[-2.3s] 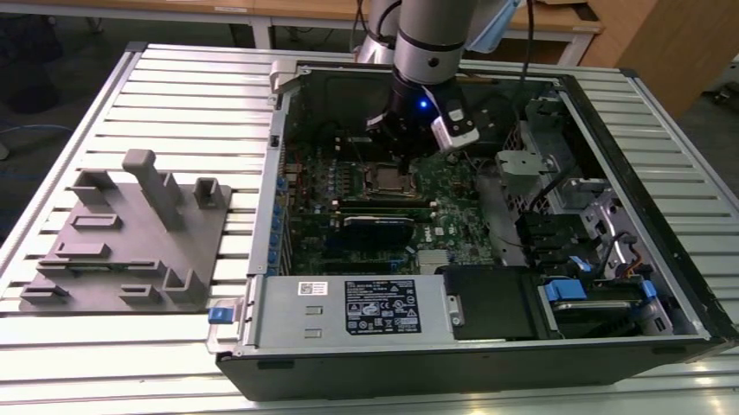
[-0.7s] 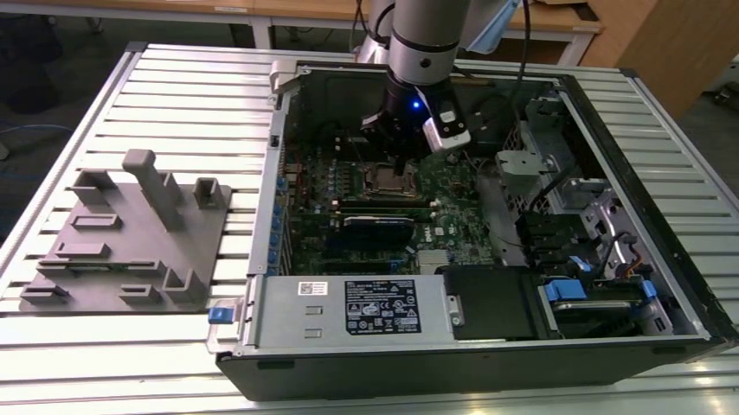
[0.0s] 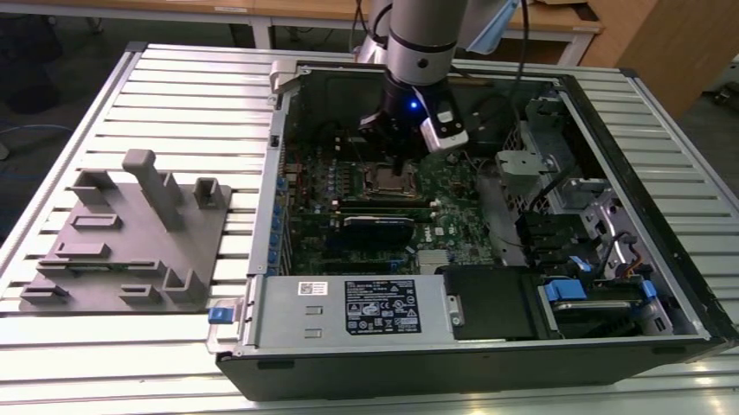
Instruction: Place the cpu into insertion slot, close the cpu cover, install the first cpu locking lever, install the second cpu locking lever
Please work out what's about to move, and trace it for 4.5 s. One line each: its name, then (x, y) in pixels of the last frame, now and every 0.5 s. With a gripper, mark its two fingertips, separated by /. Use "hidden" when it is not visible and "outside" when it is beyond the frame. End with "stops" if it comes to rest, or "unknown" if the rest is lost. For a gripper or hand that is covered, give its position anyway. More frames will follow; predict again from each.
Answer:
metal CPU locking lever: (401, 179) (399, 180) (398, 181) (395, 182) (394, 184) (393, 186) stops
gripper: (396, 176)/(396, 176) (394, 176)/(393, 176) (392, 176)/(392, 176) (389, 177)/(389, 177) (382, 178)/(381, 178) (377, 179)/(377, 179) (374, 181)/(374, 181) (370, 183)/(370, 183) stops

